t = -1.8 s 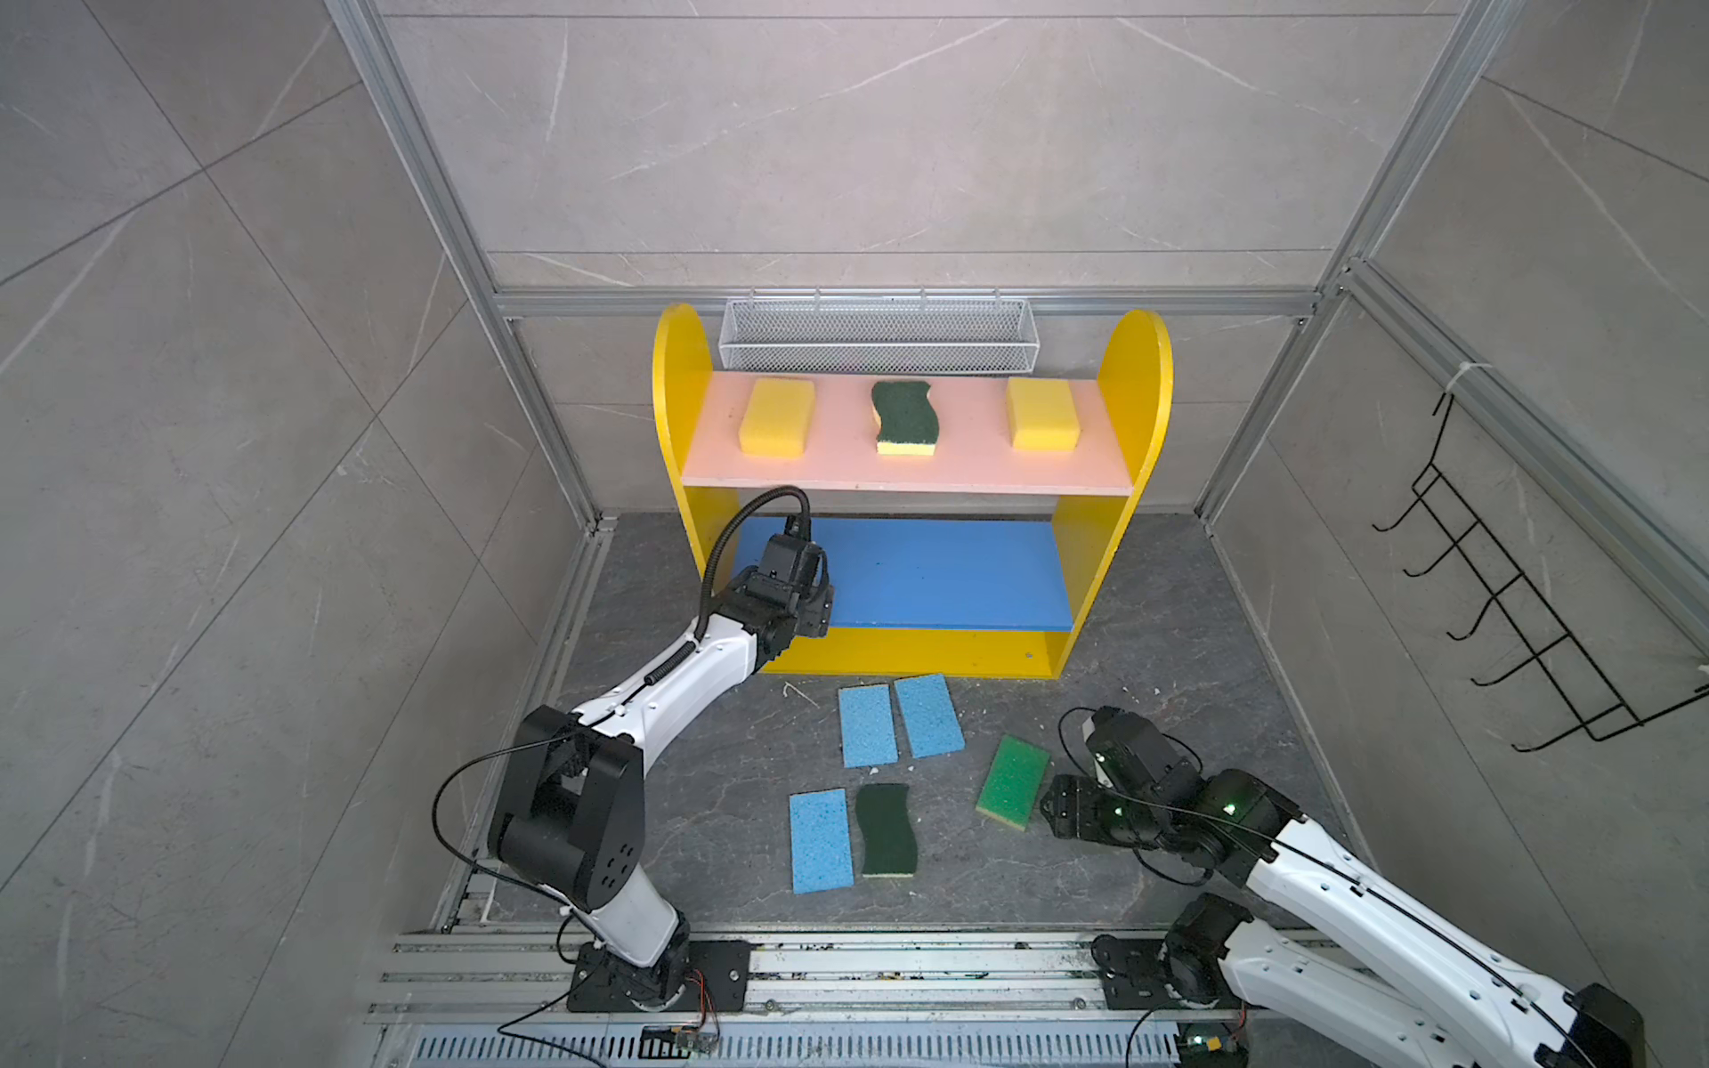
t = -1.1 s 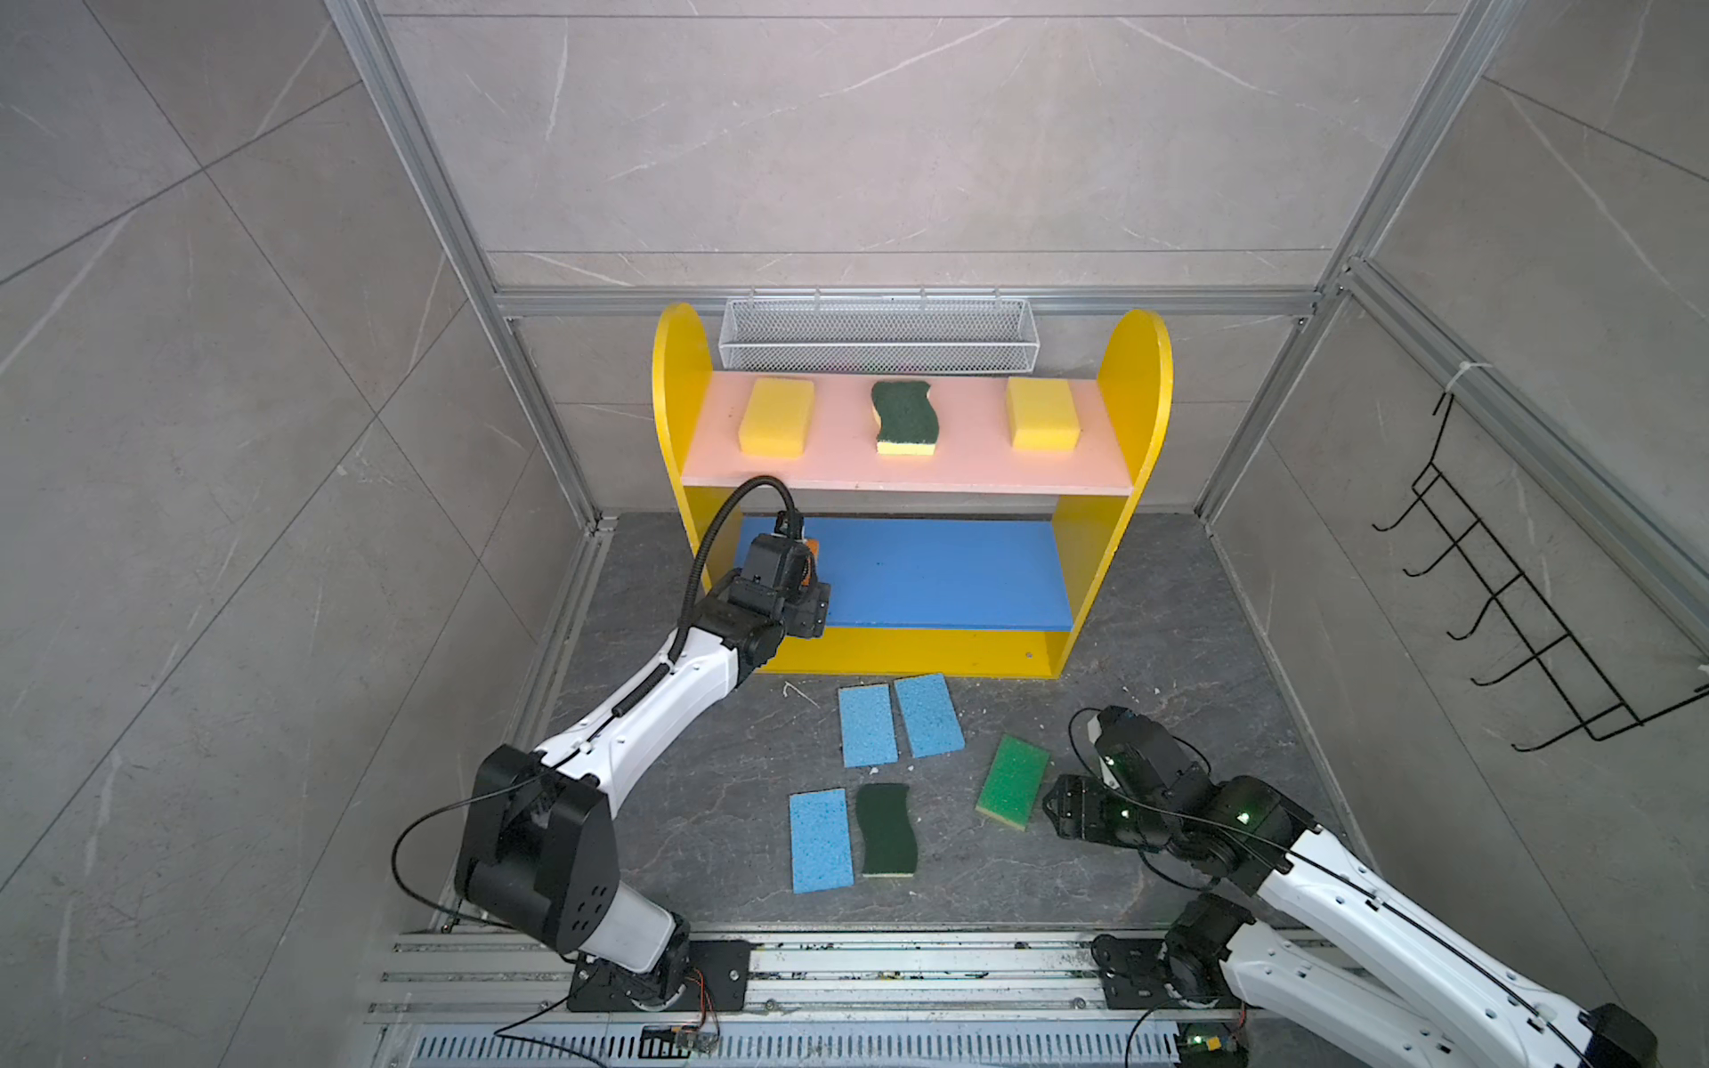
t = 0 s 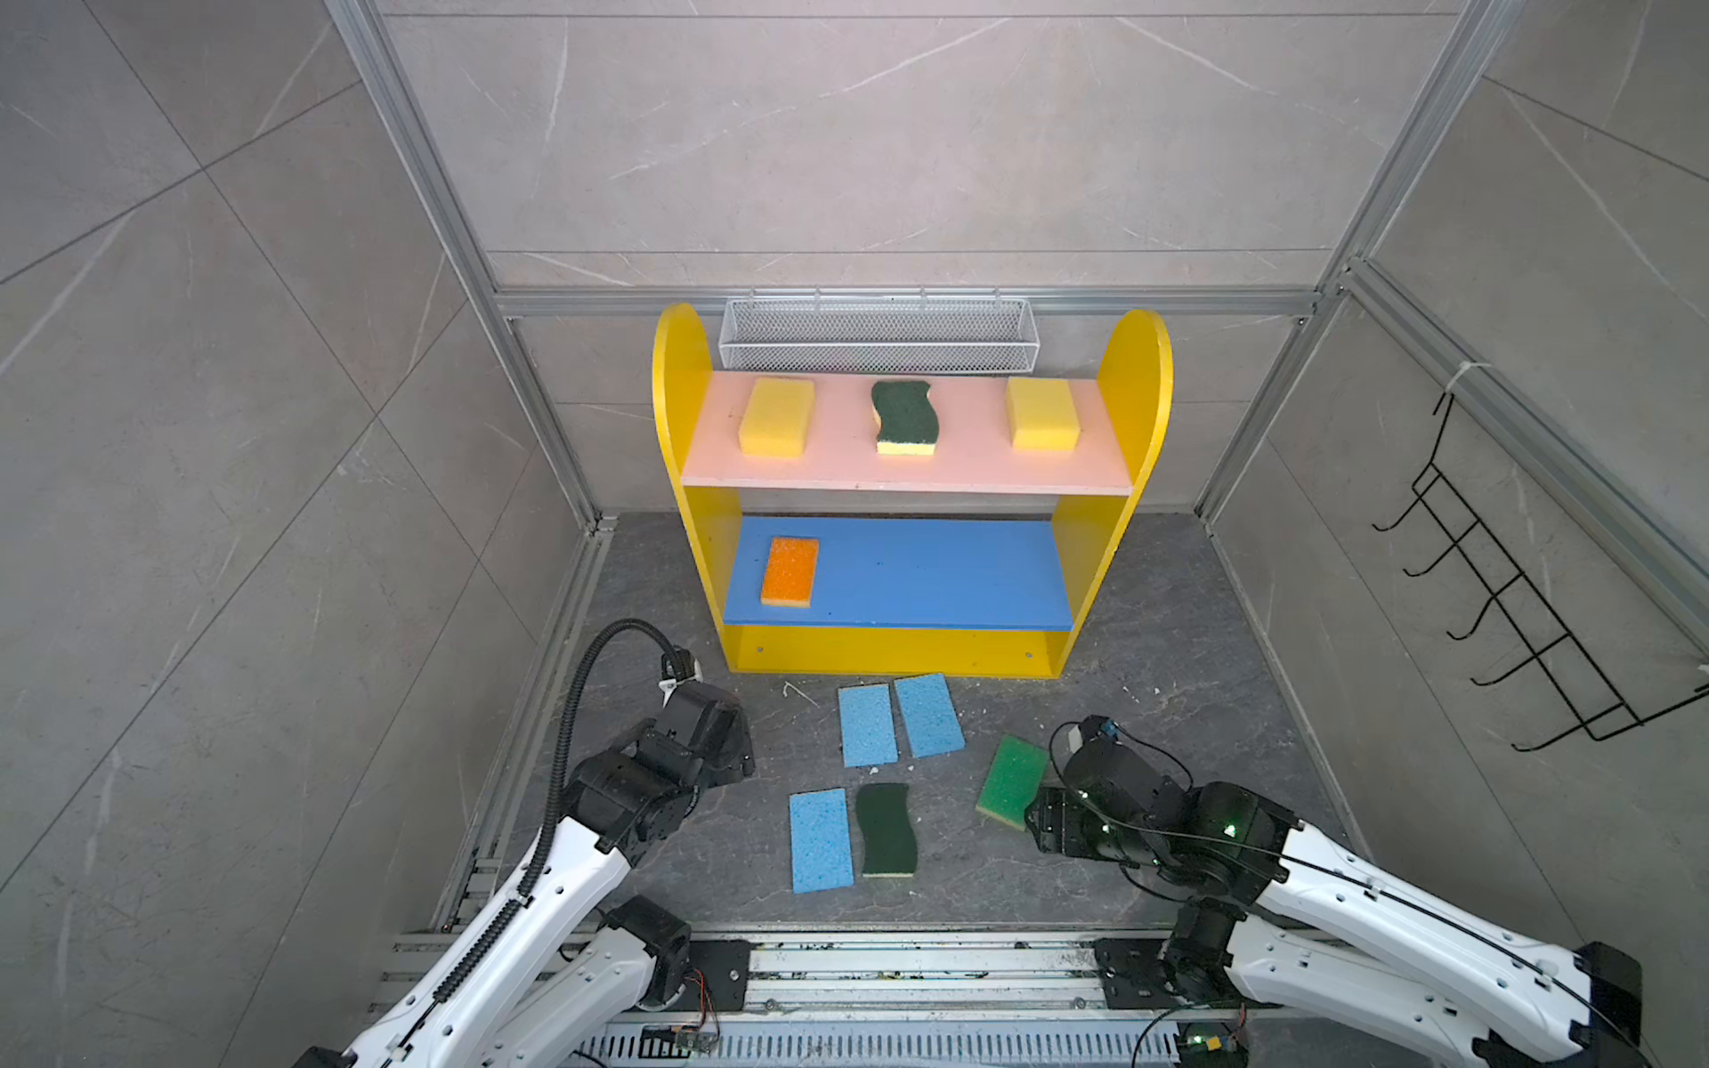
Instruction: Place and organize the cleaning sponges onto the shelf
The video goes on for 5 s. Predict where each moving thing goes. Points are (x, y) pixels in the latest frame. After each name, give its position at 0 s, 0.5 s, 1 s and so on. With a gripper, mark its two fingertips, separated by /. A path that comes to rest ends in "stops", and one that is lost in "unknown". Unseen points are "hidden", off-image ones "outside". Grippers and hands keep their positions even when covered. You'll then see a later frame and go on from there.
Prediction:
dark green wavy sponge: (887, 830) (887, 830) (887, 830) (887, 830) hidden hidden hidden hidden hidden (877, 623) (888, 583)
robot's left gripper: (680, 745)/(739, 734) (694, 763)/(749, 747) (714, 751)/(768, 737) (832, 791)/(888, 797) (868, 835)/(926, 836) (867, 849)/(928, 845) (859, 851)/(919, 848) (873, 853)/(923, 851) (856, 752)/(908, 754) (868, 651)/(916, 661) (883, 605)/(930, 610)
robot's right gripper: (1027, 816)/(1079, 821) (1003, 816)/(1062, 827) (984, 799)/(1047, 816) (992, 791)/(1055, 809) (1030, 795)/(1092, 814) (1031, 807)/(1094, 823) (1031, 808)/(1094, 823) (1032, 808)/(1094, 821) (1025, 805)/(1085, 807) (1016, 790)/(1077, 788) (1019, 787)/(1079, 782)

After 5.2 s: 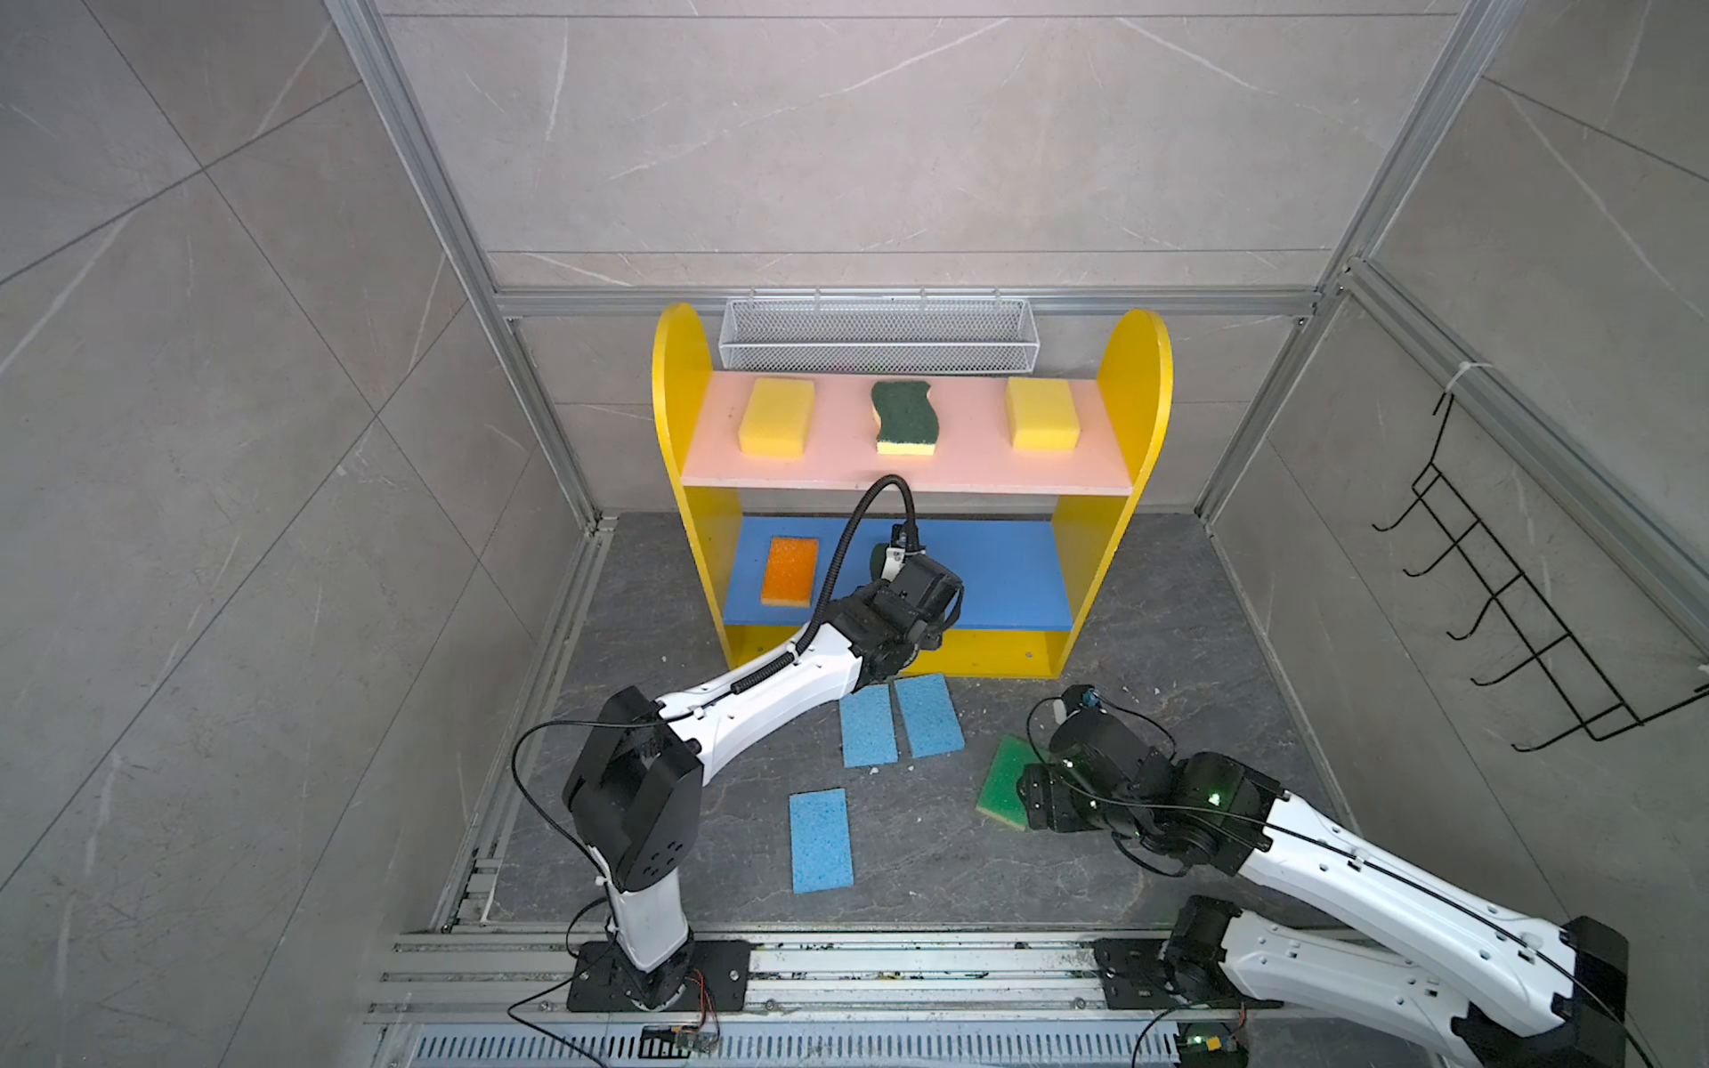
robot's left gripper: (880, 602)/(926, 606) (881, 594)/(926, 598) (876, 585)/(921, 587) (874, 582)/(919, 580) (872, 579)/(922, 577) (872, 581)/(925, 581) (865, 580)/(922, 582) (836, 615)/(896, 619) (739, 686)/(802, 679) (704, 729)/(767, 717) (704, 730)/(761, 718)
robot's right gripper: (1019, 788)/(1081, 783) (1022, 791)/(1084, 785) (1022, 793)/(1083, 787) (1021, 794)/(1082, 787) (1020, 793)/(1081, 786) (1021, 792)/(1081, 786) (1021, 791)/(1081, 786) (1025, 792)/(1086, 788) (1022, 807)/(1081, 808) (997, 817)/(1056, 824) (988, 816)/(1047, 823)

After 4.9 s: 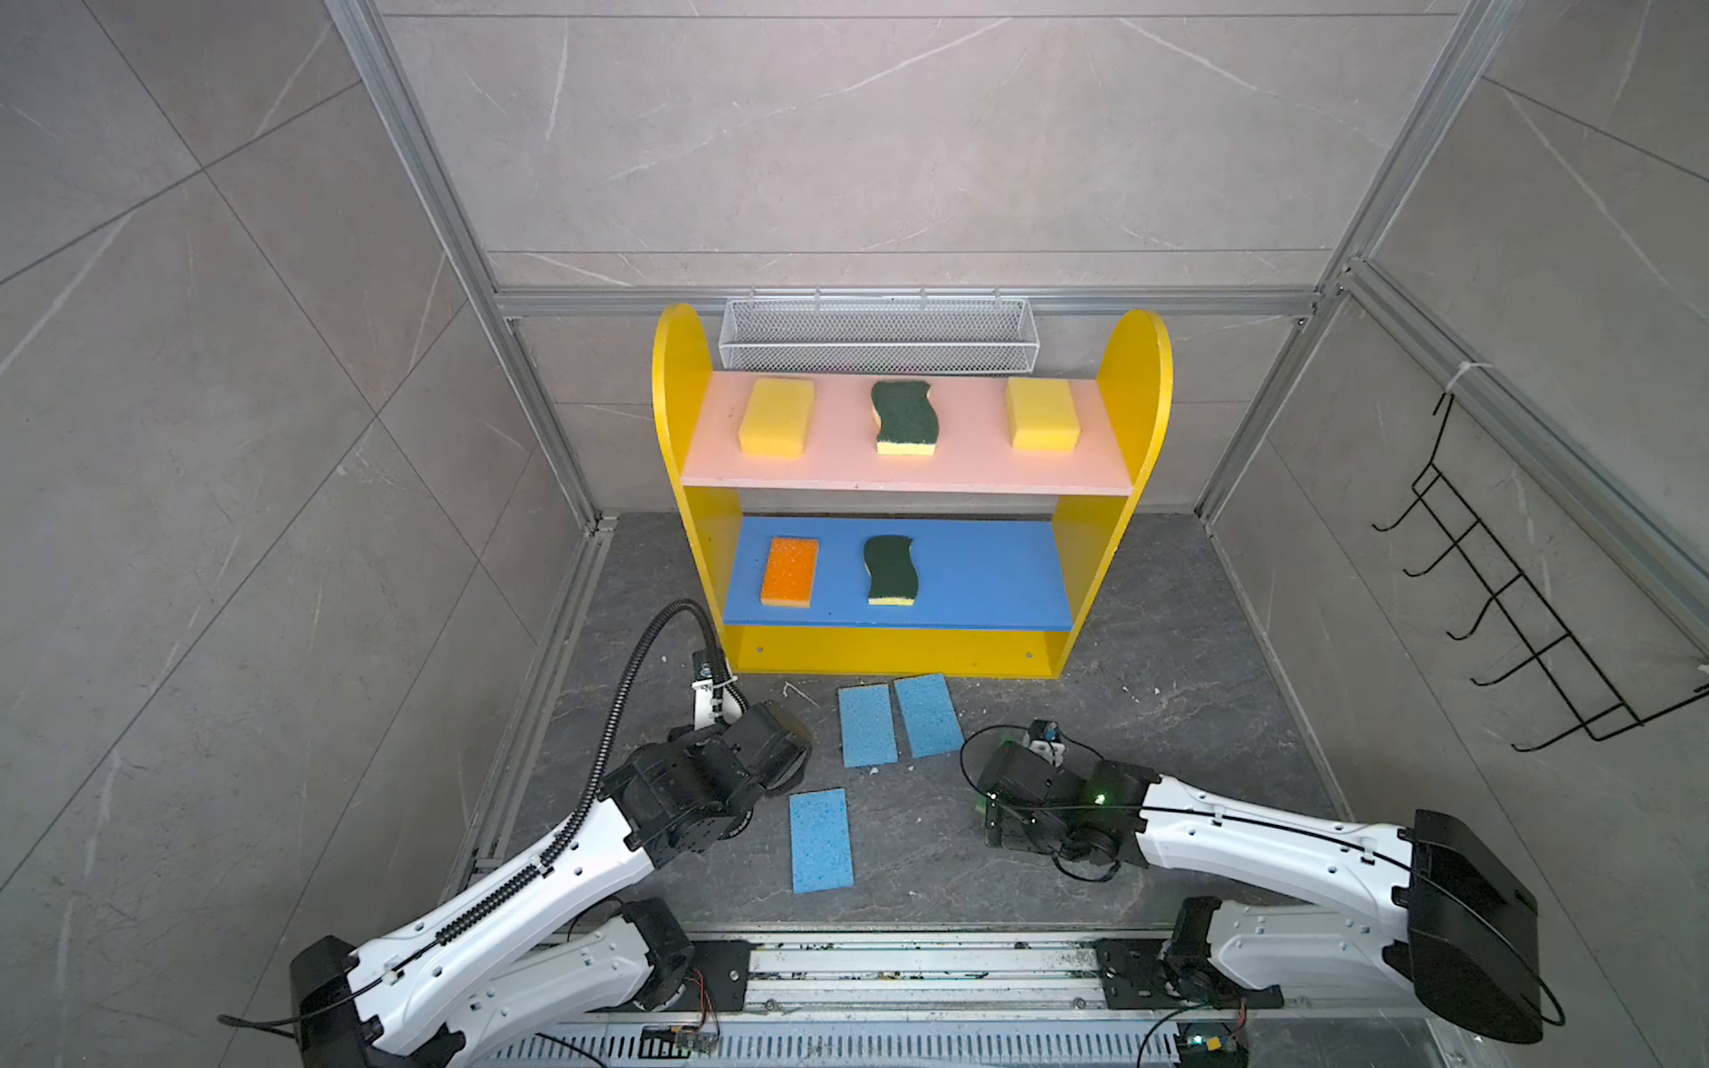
bright green and yellow sponge: (1012, 782) hidden hidden hidden hidden (1009, 721) (963, 756) (953, 766) stops
robot's left gripper: (704, 732)/(761, 720) (707, 728)/(764, 717) (699, 729)/(756, 717) (713, 724)/(770, 714) (717, 722)/(774, 712) (721, 721)/(776, 710) (719, 718)/(773, 706) (725, 719)/(779, 706) (760, 720)/(810, 709) stops
robot's right gripper: (990, 818)/(1049, 825) (973, 804)/(1036, 817) (972, 801)/(1038, 819) (984, 799)/(1044, 818) (987, 802)/(1038, 809) (994, 760)/(1048, 757) (995, 687)/(1050, 682) (991, 757)/(1042, 753) (955, 782)/(1006, 783) (935, 777)/(983, 781) (935, 766)/(963, 769)

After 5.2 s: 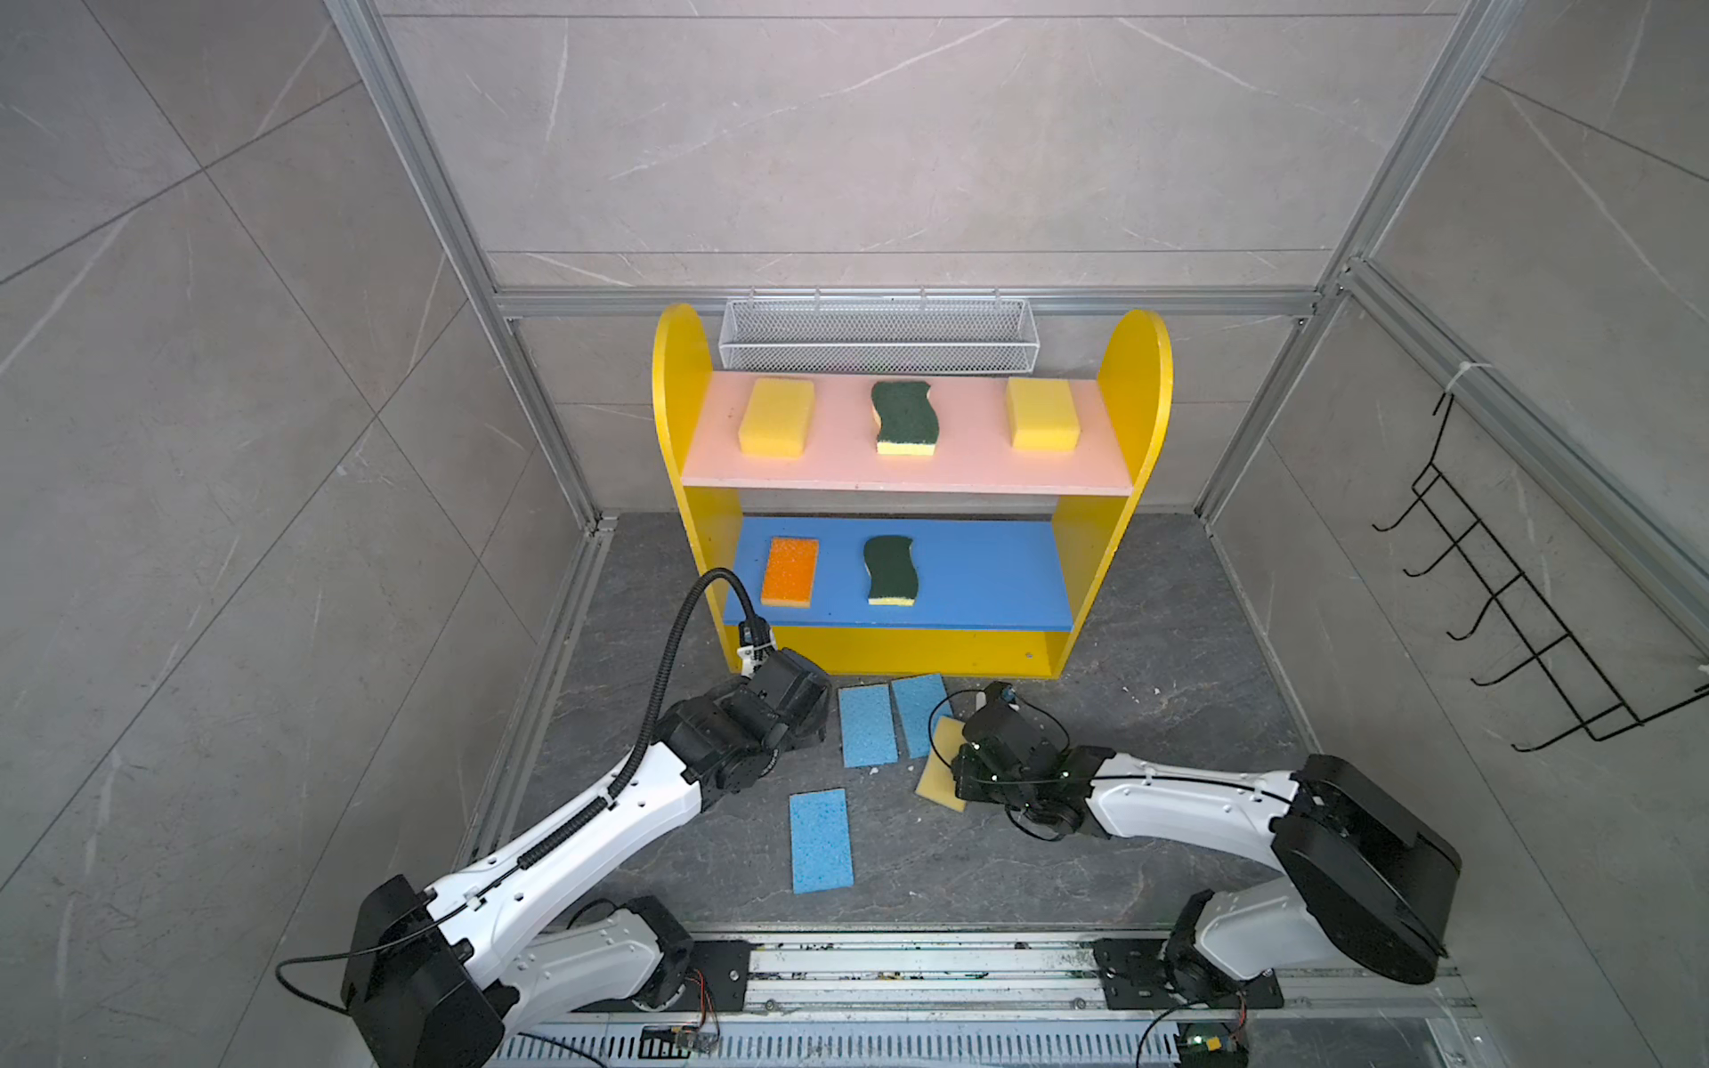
bright green and yellow sponge: (951, 764) hidden hidden (985, 773) (977, 796) (991, 812) stops
robot's right gripper: (952, 766)/(968, 767) (1022, 760)/(1031, 760) (1044, 763)/(1053, 759) (1004, 782)/(1014, 773) (976, 810)/(991, 796) (944, 840)/(987, 814) (994, 813)/(1056, 800) (990, 803)/(1051, 795) (974, 810)/(1029, 797) (983, 830)/(1037, 819) (968, 843)/(1023, 827)

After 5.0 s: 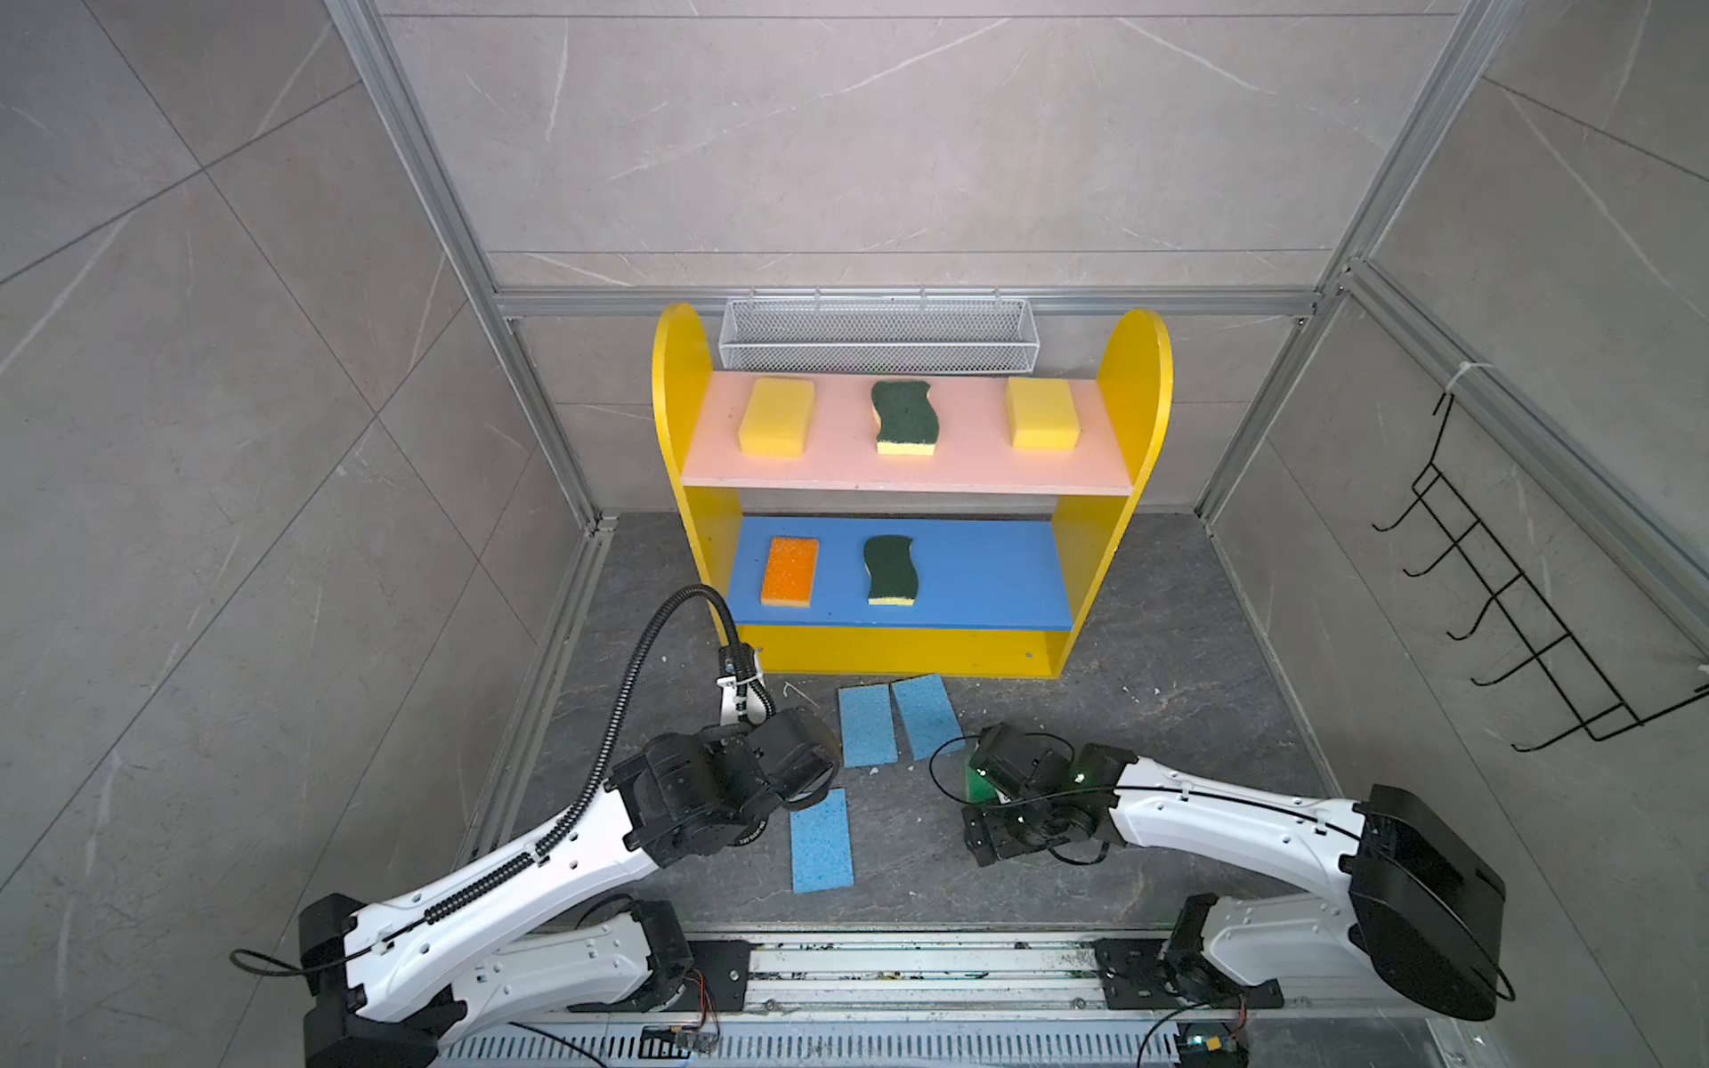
bright green and yellow sponge: (999, 806) hidden hidden hidden hidden (1017, 665) hidden hidden hidden hidden hidden
robot's right gripper: (968, 843)/(1023, 827) (969, 835)/(1029, 822) (959, 838)/(1021, 827) (959, 822)/(1018, 818) (991, 816)/(1035, 813) (991, 723)/(1037, 719) (984, 628)/(1029, 626) (984, 591)/(1026, 590) (989, 582)/(1030, 582) stops

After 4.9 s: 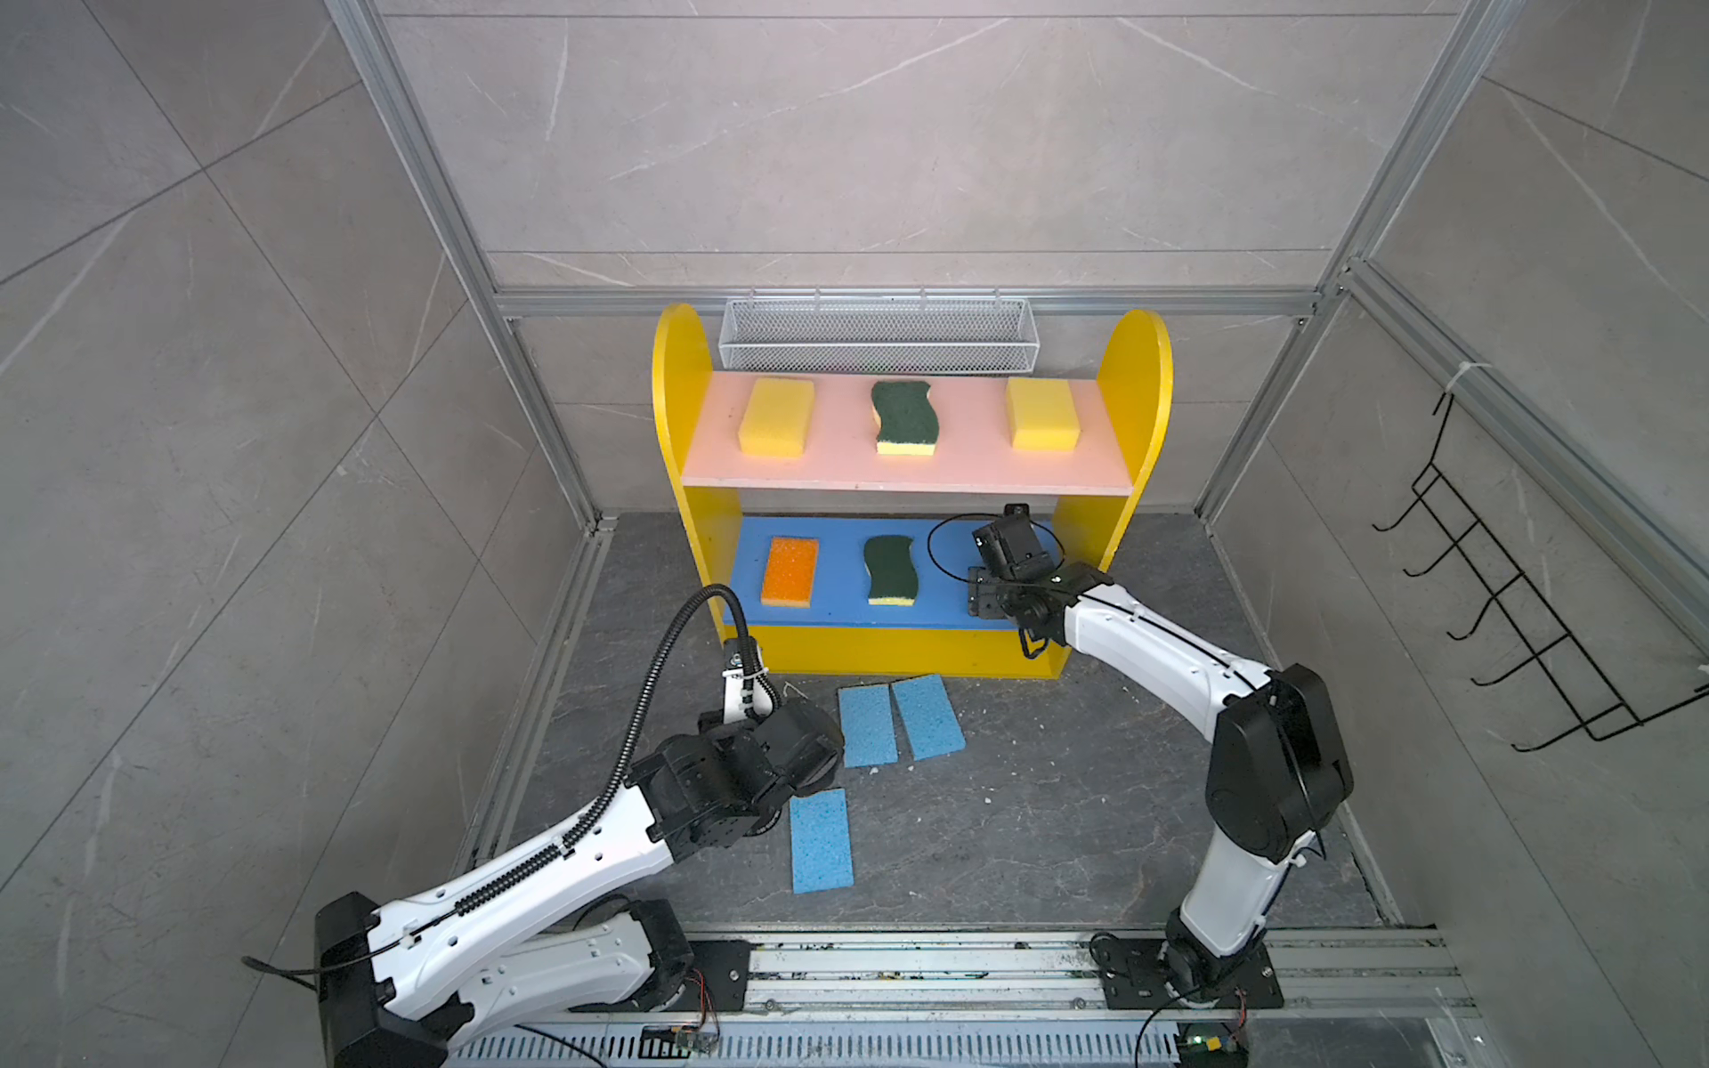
flat blue sponge: (820, 838) (820, 838) (820, 838) (820, 838) (820, 838) (820, 838) (820, 838) (820, 838) (819, 838) (804, 822) (761, 766)
robot's left gripper: (735, 713)/(790, 704) (736, 714)/(791, 705) (731, 717)/(789, 708) (733, 775)/(790, 765) (778, 839)/(838, 837) (783, 861)/(848, 852) (792, 869)/(858, 857) (779, 880)/(850, 866) (810, 871)/(871, 862) (781, 878)/(835, 867) (744, 799)/(796, 787)
robot's right gripper: (982, 586)/(1038, 584) (990, 581)/(1049, 580) (992, 604)/(1054, 602) (990, 666)/(1055, 661) (1038, 743)/(1105, 743) (1048, 759)/(1115, 762) stops

